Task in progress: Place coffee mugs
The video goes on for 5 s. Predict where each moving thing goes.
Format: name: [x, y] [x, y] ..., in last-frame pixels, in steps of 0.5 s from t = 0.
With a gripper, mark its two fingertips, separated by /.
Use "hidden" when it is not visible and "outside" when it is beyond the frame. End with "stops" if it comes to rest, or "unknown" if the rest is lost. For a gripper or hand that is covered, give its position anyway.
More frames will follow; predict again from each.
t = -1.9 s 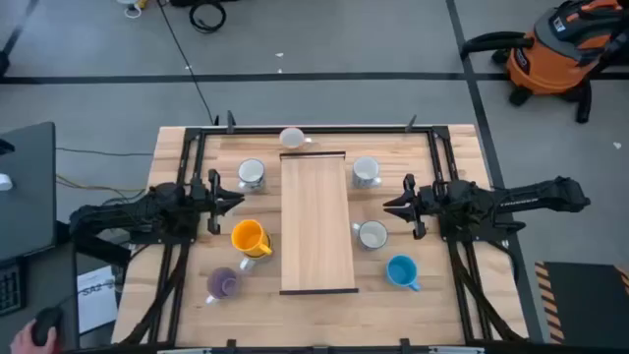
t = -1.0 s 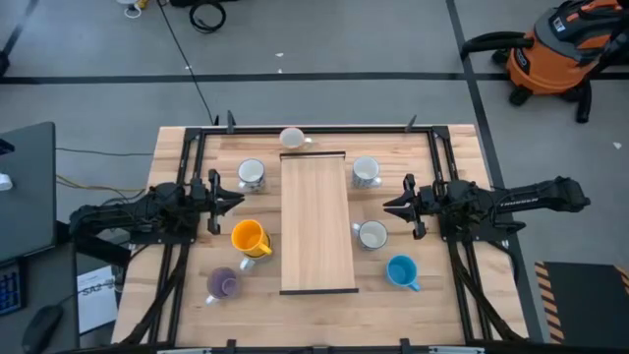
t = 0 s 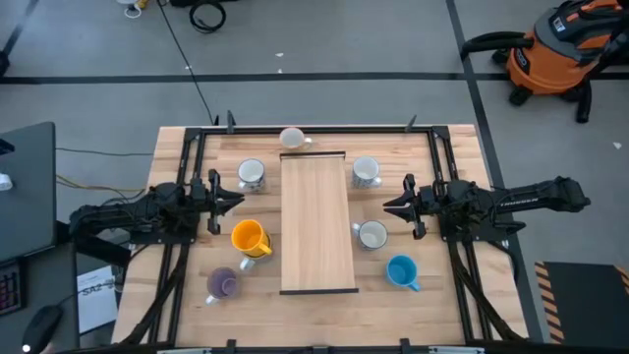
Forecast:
robot's right gripper: [383, 208]/[383, 204] [383, 208]/[383, 204] [391, 200]/[389, 194] [399, 198]/[393, 184] [389, 184]/[389, 167] [387, 171]/[395, 158] [383, 181]/[392, 170] [376, 187]/[385, 176] [373, 185]/[381, 175] [375, 184]/[379, 178] [375, 184]/[377, 181]

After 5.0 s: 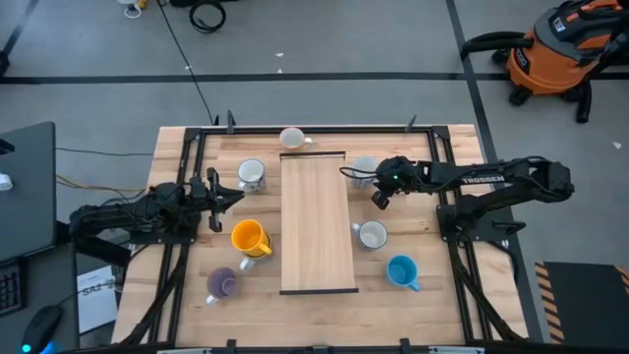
white mug with blue geometric pattern: [366, 172] [368, 166] [371, 161] [370, 154] [350, 148] [330, 159] stops
robot's left gripper: [245, 193]/[245, 196] [245, 193]/[245, 196] [245, 193]/[245, 196] [245, 193]/[245, 196] [245, 193]/[245, 196] [245, 193]/[245, 196] [245, 193]/[245, 196] [245, 193]/[245, 197] [245, 194]/[245, 197] [244, 192]/[244, 195] [234, 176]/[234, 179]
robot's right gripper: [375, 184]/[377, 181] [373, 181]/[375, 178] [378, 172]/[381, 168] [379, 162]/[381, 159] [361, 158]/[363, 155] [343, 167]/[344, 163] [341, 169]/[342, 165] [341, 170]/[343, 164] [341, 175]/[346, 162] [346, 171]/[351, 157] [365, 166]/[369, 151]

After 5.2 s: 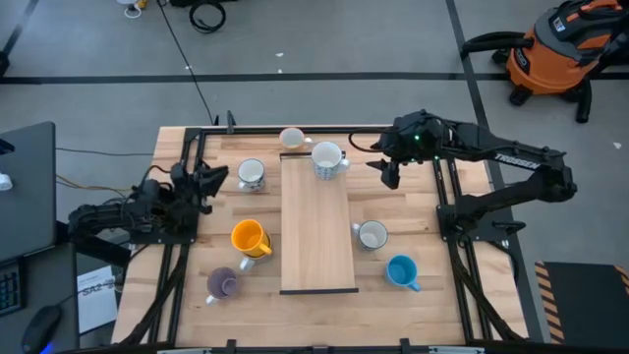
robot's left gripper: [228, 167]/[228, 171] [233, 151]/[235, 159] [233, 141]/[236, 148] [257, 120]/[264, 126] [269, 102]/[276, 105] [277, 124]/[283, 127] [280, 134]/[286, 136] [278, 135]/[285, 137] [277, 139]/[284, 142] [279, 140]/[283, 142] [279, 138]/[280, 139]
robot's right gripper: [367, 163]/[371, 148] [360, 148]/[365, 132] [359, 138]/[364, 122] [359, 138]/[364, 123] [358, 141]/[362, 126] stops

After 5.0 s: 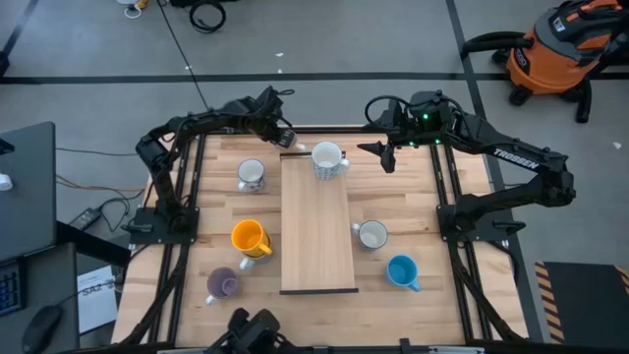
pale yellow mug with white handle: [287, 142] [280, 121] [271, 115] [274, 137] [279, 161] [292, 167] [296, 165] stops
robot's left gripper: [279, 139]/[280, 140] [268, 114]/[269, 115] [257, 106]/[259, 107] [265, 138]/[266, 139] [268, 150]/[269, 151] [280, 158]/[282, 159] [281, 153]/[283, 154] [282, 152]/[284, 153] [282, 152]/[285, 153] [285, 150]/[291, 154] [287, 149]/[294, 153]

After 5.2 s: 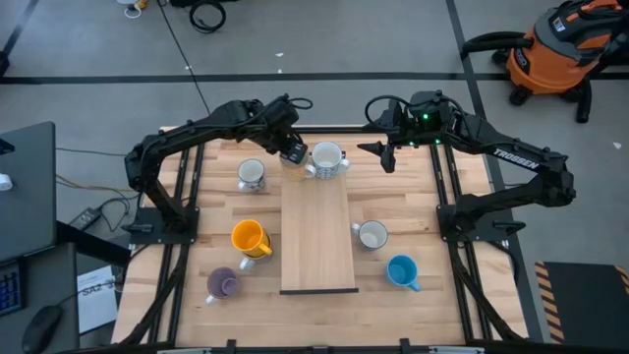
robot's left gripper: [287, 149]/[294, 153] [287, 142]/[293, 146] [254, 136]/[260, 141] [236, 163]/[241, 169] [232, 175]/[237, 181] [236, 155]/[242, 159] [232, 153]/[239, 156] [233, 162]/[240, 165] [234, 165]/[241, 168] [233, 174]/[239, 176] [235, 174]/[241, 176]

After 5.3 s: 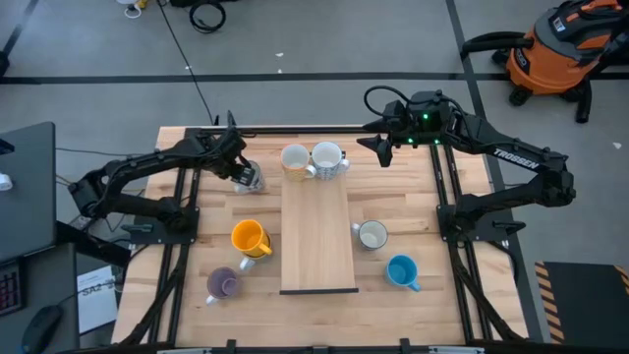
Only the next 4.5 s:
white mug with blue floral pattern: [250, 177] [247, 174] [244, 166] [243, 165] [241, 168] [255, 181] [290, 198] [295, 194] stops
robot's left gripper: [235, 174]/[242, 176] [237, 174]/[239, 174] [240, 155]/[241, 156] [235, 158]/[236, 159] [228, 159]/[230, 160] [242, 174]/[244, 174] [276, 188]/[277, 189] [282, 185]/[283, 186] stops

